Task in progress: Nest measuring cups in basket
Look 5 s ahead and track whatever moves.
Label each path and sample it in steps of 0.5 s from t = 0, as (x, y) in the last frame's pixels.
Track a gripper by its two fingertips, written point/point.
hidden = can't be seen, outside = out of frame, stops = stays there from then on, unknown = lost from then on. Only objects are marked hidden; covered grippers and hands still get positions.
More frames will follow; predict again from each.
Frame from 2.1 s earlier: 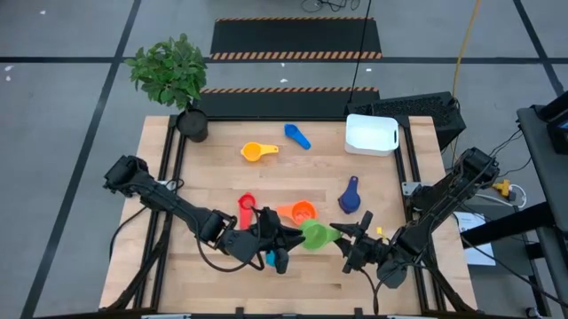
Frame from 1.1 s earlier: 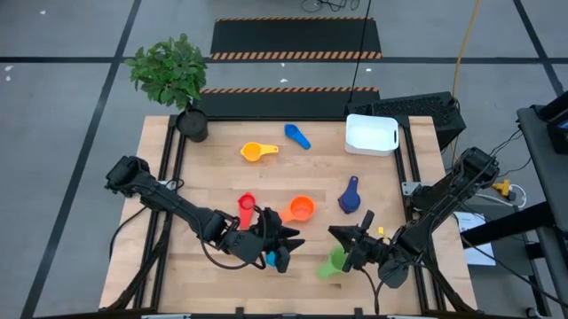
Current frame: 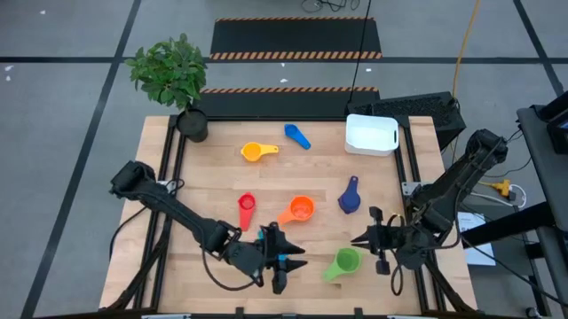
green measuring cup: (343, 264) (343, 264) (343, 264) (343, 264) (343, 264) (343, 264) (342, 263) (337, 254) (329, 273) (328, 258) (328, 253)
robot's left gripper: (307, 252)/(309, 263) (312, 253)/(315, 266) (323, 256)/(327, 276) (329, 262)/(334, 281) (321, 258)/(327, 276) (322, 268)/(328, 284) (325, 272)/(327, 280) (326, 274)/(326, 274) (308, 283)/(308, 283) (308, 268)/(308, 268) (308, 266)/(308, 267)
robot's right gripper: (352, 244)/(351, 242) (354, 250)/(354, 248) (355, 249)/(355, 248) (356, 251)/(356, 249) (356, 251)/(356, 249) (356, 251)/(356, 249) (356, 251)/(356, 249) (356, 250)/(356, 249) (351, 250)/(350, 243) (349, 260)/(345, 248) (348, 257)/(345, 245)

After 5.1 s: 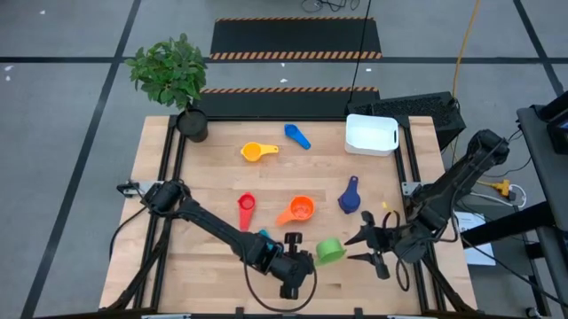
green measuring cup: (328, 253) (328, 252) (326, 251) (331, 251) (332, 245) (335, 238) (340, 231) (344, 223) (351, 230) (356, 234) (357, 235)
robot's left gripper: (308, 266)/(308, 267) (308, 266)/(308, 267) (309, 265)/(309, 268) (302, 248)/(303, 263) (289, 246)/(290, 258) (293, 241)/(295, 257) (302, 232)/(308, 249) (320, 238)/(328, 257) (319, 230)/(327, 247) (286, 221)/(293, 237) (293, 230)/(295, 248)
robot's right gripper: (347, 257)/(344, 245) (343, 254)/(341, 243) (342, 250)/(342, 250) (348, 251)/(348, 251) (348, 246)/(348, 246) (355, 239)/(355, 239) (363, 229)/(363, 229) (367, 225)/(367, 225) (374, 231)/(374, 231) (380, 235)/(380, 235) (379, 234)/(379, 234)

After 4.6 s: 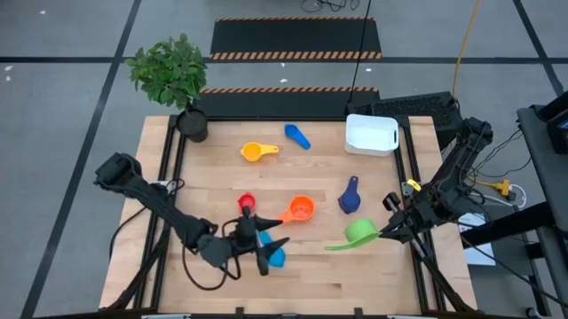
green measuring cup: (357, 235) (357, 235) (355, 234) (356, 234) (356, 234) (356, 234) (352, 231) (352, 231) (351, 231) (350, 231) (337, 234)
robot's left gripper: (284, 221)/(290, 237) (293, 233)/(294, 251) (294, 231)/(295, 255) (302, 227)/(304, 250) (304, 228)/(305, 252) (305, 225)/(307, 252) (321, 227)/(327, 255) (325, 234)/(330, 257) (327, 238)/(329, 252) (328, 246)/(329, 247) (322, 253)/(322, 253)
robot's right gripper: (380, 234)/(380, 234) (379, 234)/(379, 234) (378, 234)/(378, 234) (379, 234)/(379, 234) (379, 234)/(379, 234) (379, 234)/(379, 234) (376, 232)/(376, 232) (375, 232)/(375, 232) (375, 233)/(375, 233) (374, 233)/(374, 233) (375, 233)/(370, 223)

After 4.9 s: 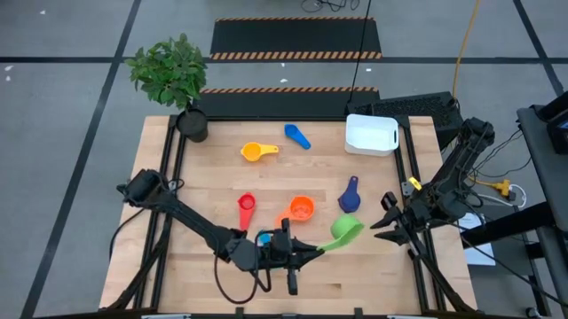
green measuring cup: (343, 232) (317, 241) (301, 244) (302, 240) (307, 240) (312, 228) (313, 220) (306, 212) stops
robot's left gripper: (324, 250)/(325, 251) (304, 261)/(304, 262) (288, 270)/(288, 271) (294, 259)/(294, 259) (303, 260)/(303, 260) (311, 248)/(311, 248) (313, 235)/(313, 236) (306, 227)/(306, 227) (304, 222)/(305, 222) (307, 224)/(308, 224) (305, 223)/(310, 225)
robot's right gripper: (375, 234)/(372, 227) (374, 239)/(367, 222) (372, 240)/(366, 222) (369, 227)/(367, 208) (372, 237)/(369, 218) (373, 241)/(370, 223) (385, 240)/(381, 221) (388, 224)/(388, 205) (390, 213)/(393, 194) stops

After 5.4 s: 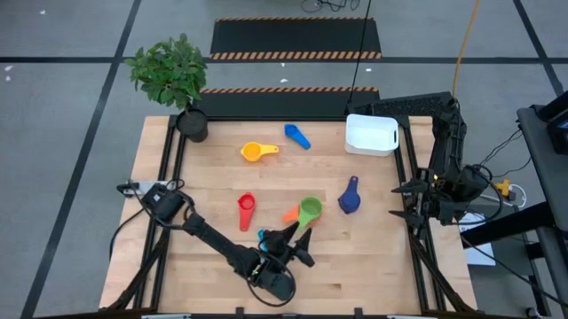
robot's left gripper: (299, 222)/(311, 228) (309, 230)/(319, 239) (311, 216)/(325, 233) (306, 212)/(319, 229) (316, 208)/(327, 228) (306, 216)/(320, 237) (300, 218)/(314, 240) (297, 215)/(311, 236) (296, 205)/(310, 224) (295, 205)/(310, 224) (289, 206)/(302, 226)
robot's right gripper: (390, 214)/(392, 195) (390, 216)/(390, 196) (384, 213)/(386, 194) (383, 218)/(383, 199) (386, 228)/(383, 209) stops

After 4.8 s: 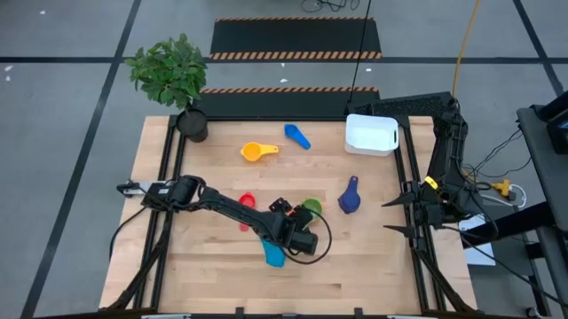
robot's left gripper: (293, 208)/(307, 227) (289, 206)/(301, 225) (289, 206)/(298, 223) (291, 214)/(296, 224) (291, 215)/(296, 225) (290, 212)/(299, 226) (288, 207)/(297, 219) (287, 191)/(293, 204) (267, 171)/(273, 182) (253, 164)/(261, 174) (240, 168)/(249, 177)
robot's right gripper: (385, 228)/(383, 209) (385, 228)/(383, 209) (385, 228)/(383, 209) (385, 228)/(383, 209) (385, 228)/(383, 209) (385, 234)/(381, 215) (385, 202)/(387, 184) (382, 204)/(385, 187) (371, 232)/(371, 216) (358, 238)/(363, 221) (332, 229)/(336, 214)

